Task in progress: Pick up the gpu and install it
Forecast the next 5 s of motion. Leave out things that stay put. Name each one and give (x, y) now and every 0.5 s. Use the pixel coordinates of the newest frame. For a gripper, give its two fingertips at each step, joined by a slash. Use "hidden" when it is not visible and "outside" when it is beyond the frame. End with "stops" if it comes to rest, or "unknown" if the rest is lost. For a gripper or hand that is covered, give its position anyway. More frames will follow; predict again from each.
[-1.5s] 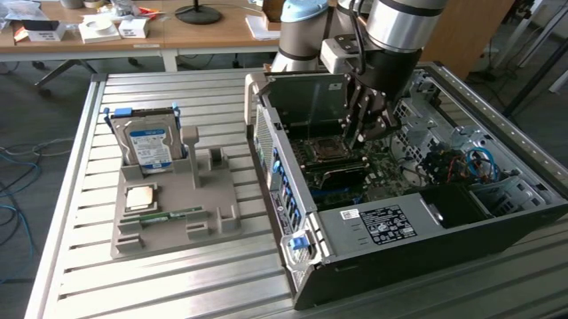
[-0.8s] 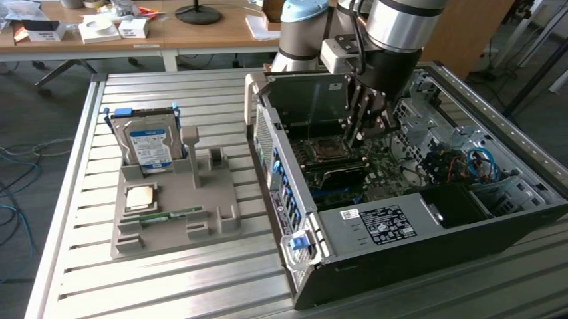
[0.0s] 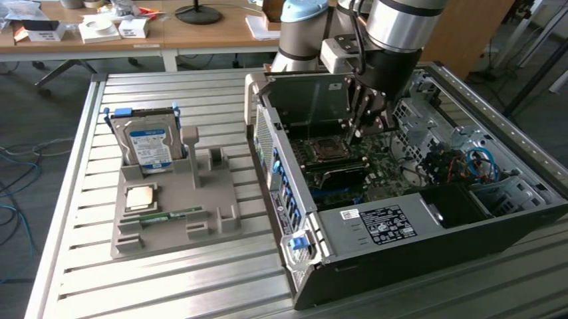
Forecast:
gripper: (353, 140)/(354, 143) (354, 141)/(354, 141) (354, 141)/(354, 142) (353, 142)/(354, 142) (353, 142)/(354, 142) (353, 142)/(354, 142) (353, 144)/(353, 145) (351, 148)/(351, 148) (351, 148)/(351, 148) (345, 149)/(345, 149) (341, 150)/(341, 150)

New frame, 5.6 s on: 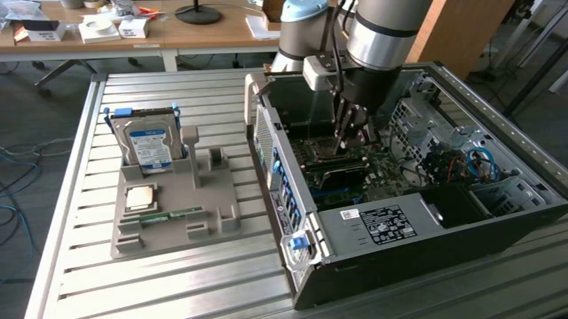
gripper: (340, 152)/(340, 152) (339, 155)/(339, 155) (339, 156)/(339, 156) (338, 155)/(338, 155) (337, 157)/(337, 157) (337, 158)/(337, 159) (336, 159)/(337, 159) (336, 160)/(336, 160) stops

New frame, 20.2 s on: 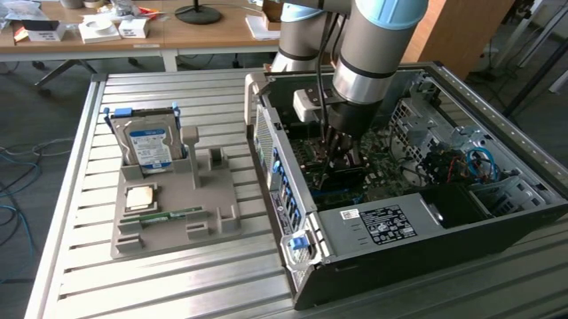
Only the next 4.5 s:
gripper: (330, 170)/(330, 170) (330, 170)/(330, 170) (330, 170)/(330, 170) (330, 170)/(330, 170) (330, 168)/(330, 168) (331, 165)/(331, 166) (332, 163)/(332, 164) (332, 161)/(333, 162) (333, 158)/(333, 159) (334, 156)/(334, 156)

